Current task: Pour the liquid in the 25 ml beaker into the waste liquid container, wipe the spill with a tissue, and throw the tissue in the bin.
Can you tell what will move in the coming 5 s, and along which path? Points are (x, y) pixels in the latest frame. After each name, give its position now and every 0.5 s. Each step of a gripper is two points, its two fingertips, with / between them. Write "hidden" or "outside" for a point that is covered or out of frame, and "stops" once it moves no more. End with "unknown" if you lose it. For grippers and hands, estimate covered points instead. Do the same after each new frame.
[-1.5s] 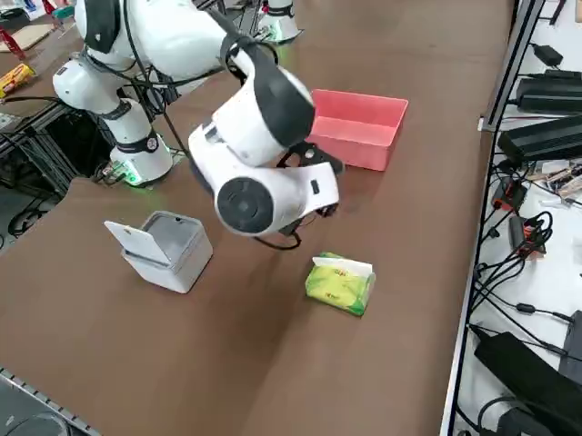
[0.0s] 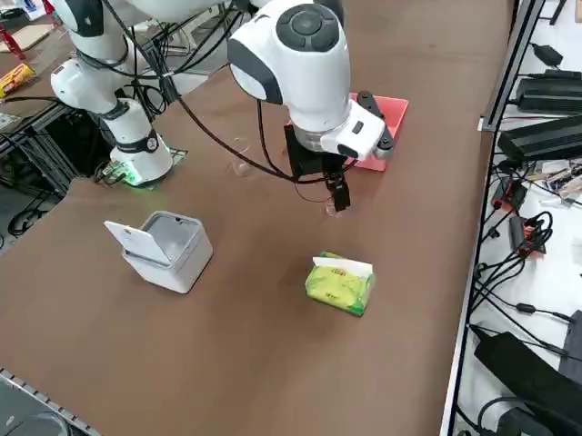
white tissue: (344, 266) (344, 266) (344, 266) (344, 267) (343, 268) (343, 268) (342, 269) (341, 269) (345, 253) (351, 231) (356, 209)
gripper: (340, 209)/(329, 174) (341, 241)/(337, 206) (341, 270)/(343, 235) (336, 287)/(339, 254) (339, 278)/(339, 267) (341, 276)/(341, 268) (342, 275)/(342, 270) (341, 272)/(341, 271) (339, 253)/(339, 252) (339, 232)/(339, 232) (357, 189)/(357, 188)

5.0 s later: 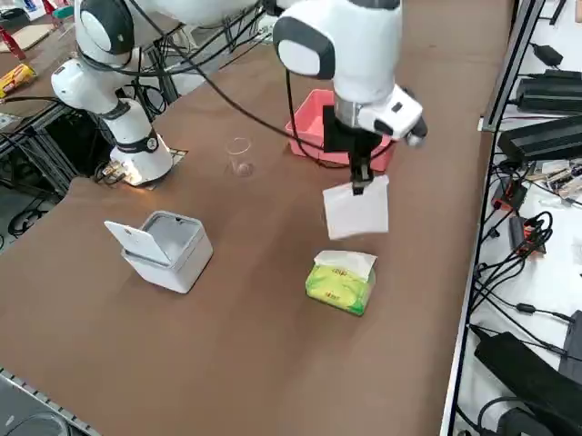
white tissue: (356, 209) (362, 186) (368, 163) (374, 140) (363, 151) (354, 152) (346, 153) (343, 157) (341, 161) (340, 165) (341, 166)
gripper: (357, 189)/(357, 188) (376, 141)/(376, 141) (377, 125)/(377, 124) (373, 127)/(373, 126) (363, 135)/(363, 134) (357, 140)/(356, 139) (346, 139)/(346, 137) (340, 148)/(340, 147) (339, 154)/(339, 152) (341, 157)/(341, 156) (343, 158)/(343, 157)

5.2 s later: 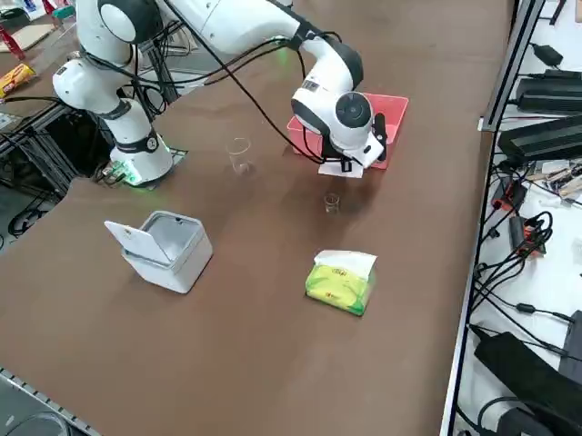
white tissue: (341, 167) (343, 169) (344, 171) (345, 172) (345, 172) (345, 172) (346, 172) (348, 172) (350, 172) (353, 164) (357, 157)
gripper: (344, 159)/(344, 157) (345, 162)/(344, 161) (344, 167)/(344, 166) (344, 167)/(344, 166) (344, 167)/(344, 166) (344, 167)/(344, 166) (344, 172)/(344, 171) (347, 176)/(347, 175) (355, 166)/(355, 166) (364, 155)/(364, 155) (364, 143)/(364, 143)

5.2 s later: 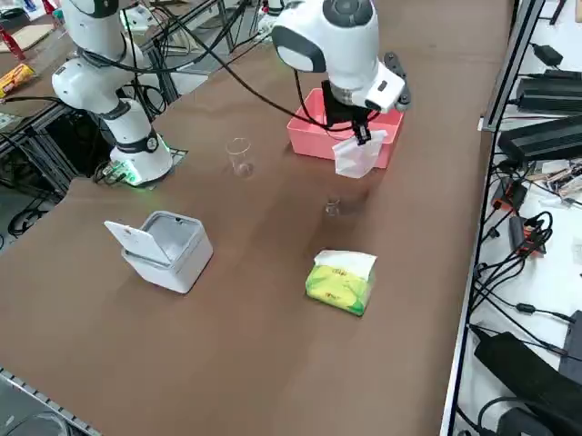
white tissue: (358, 154) (328, 150) (298, 146) (264, 156) (230, 169) (207, 189) (193, 202) (184, 204) (174, 206) (162, 207) (158, 210)
gripper: (360, 140)/(360, 139) (340, 131)/(340, 131) (305, 124)/(305, 123) (268, 130)/(268, 128) (232, 151)/(233, 150) (205, 175)/(206, 174) (193, 186)/(194, 185) (178, 189)/(179, 188) (164, 192)/(165, 191) (150, 191)/(151, 189) (148, 191)/(149, 190)

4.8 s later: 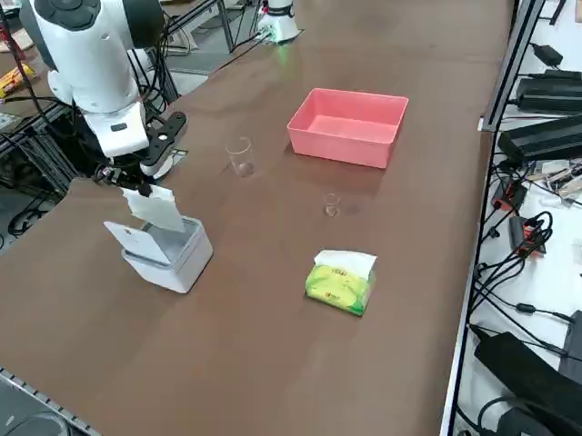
white tissue: (156, 208) (160, 212) (168, 229) (175, 242) stops
gripper: (148, 190)/(149, 189) (149, 193)/(150, 191) (148, 197)/(150, 194) (141, 205)/(152, 189) (140, 211)/(161, 180) (177, 209)/(194, 177) (227, 199)/(239, 168) (259, 147)/(272, 121) (253, 81)/(277, 61) (248, 50)/(275, 31) (249, 62)/(275, 43)

